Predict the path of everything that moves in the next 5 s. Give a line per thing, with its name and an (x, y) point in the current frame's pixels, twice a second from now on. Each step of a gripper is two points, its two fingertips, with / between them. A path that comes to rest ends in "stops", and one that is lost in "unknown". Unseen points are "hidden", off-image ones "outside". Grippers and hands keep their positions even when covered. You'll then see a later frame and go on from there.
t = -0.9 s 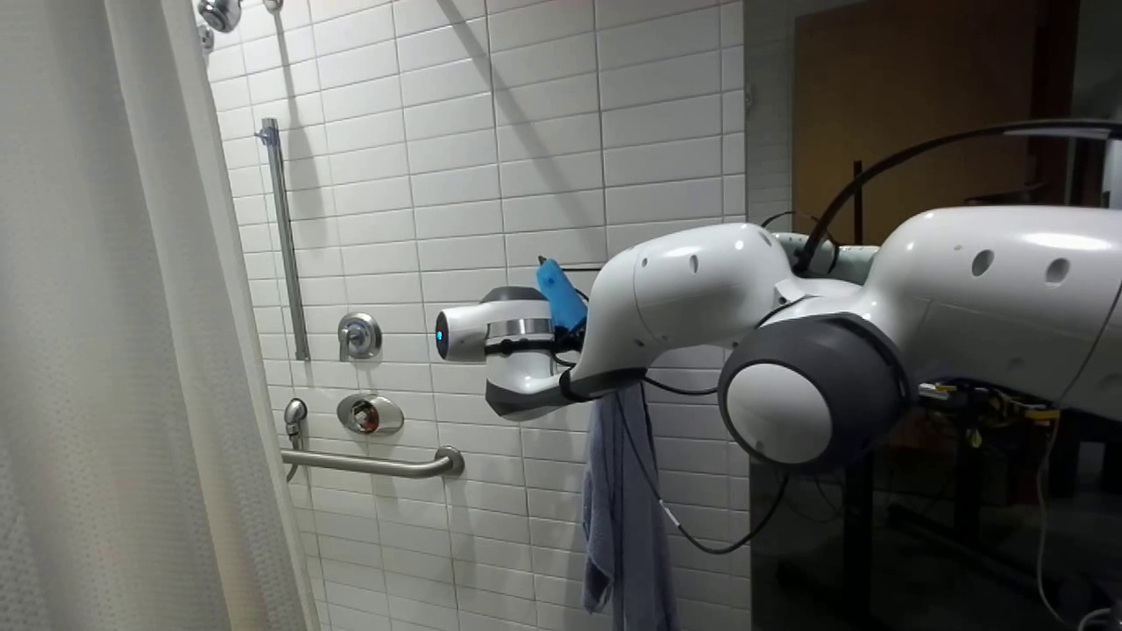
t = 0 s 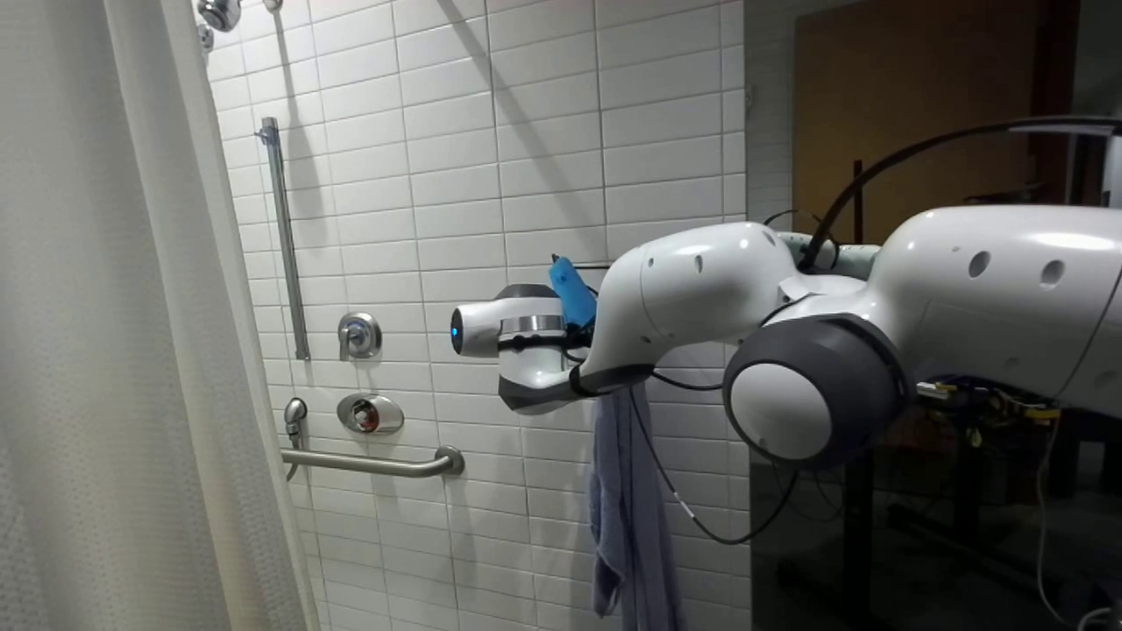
blue towel: (631, 482) (629, 482) (624, 482) (615, 483) (613, 484) (614, 484) (566, 487) (524, 528) (564, 624) hidden hidden
gripper: (625, 314)/(638, 335) (624, 318)/(630, 327) (623, 321)/(627, 327) (613, 321)/(616, 324) (595, 333)/(599, 336) (598, 336)/(601, 338) (531, 321)/(535, 323) (494, 328)/(499, 330) (492, 323)/(509, 331) stops

